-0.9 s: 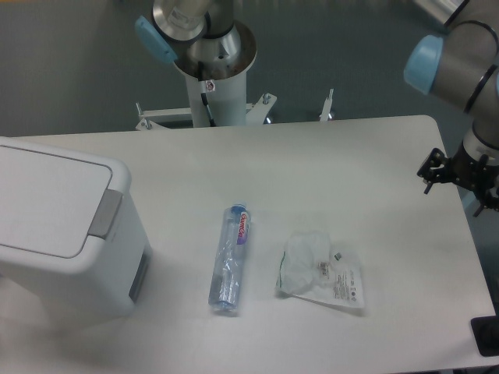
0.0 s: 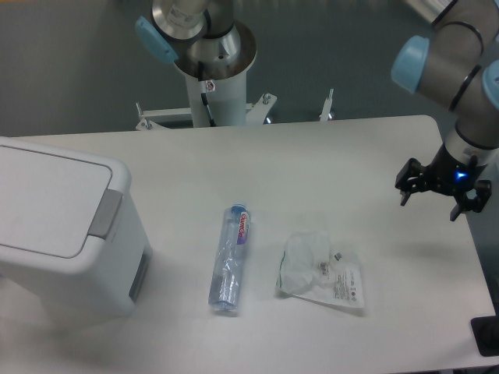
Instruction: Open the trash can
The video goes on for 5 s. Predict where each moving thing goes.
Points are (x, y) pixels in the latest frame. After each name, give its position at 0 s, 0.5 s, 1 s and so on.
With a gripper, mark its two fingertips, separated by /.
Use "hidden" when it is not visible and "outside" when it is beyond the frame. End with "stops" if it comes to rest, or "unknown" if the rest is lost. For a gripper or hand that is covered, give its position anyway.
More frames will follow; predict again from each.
gripper: (448, 215)/(402, 202) (428, 236)/(382, 227) (391, 256)/(342, 253) (346, 275)/(289, 269) (244, 255)/(181, 243) (174, 235)/(109, 221) (153, 221)/(93, 206) (161, 224)/(102, 211) (173, 225)/(113, 214) (174, 228)/(116, 217) (175, 230)/(117, 219)

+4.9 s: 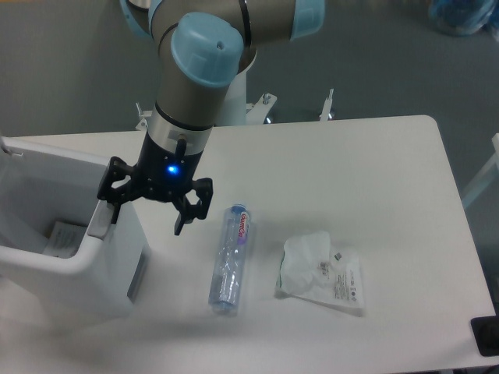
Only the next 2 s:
gripper: (175, 230)/(117, 219) (194, 227)/(134, 217) (314, 214)/(255, 208) (410, 202)/(354, 197) (439, 209)/(387, 196)

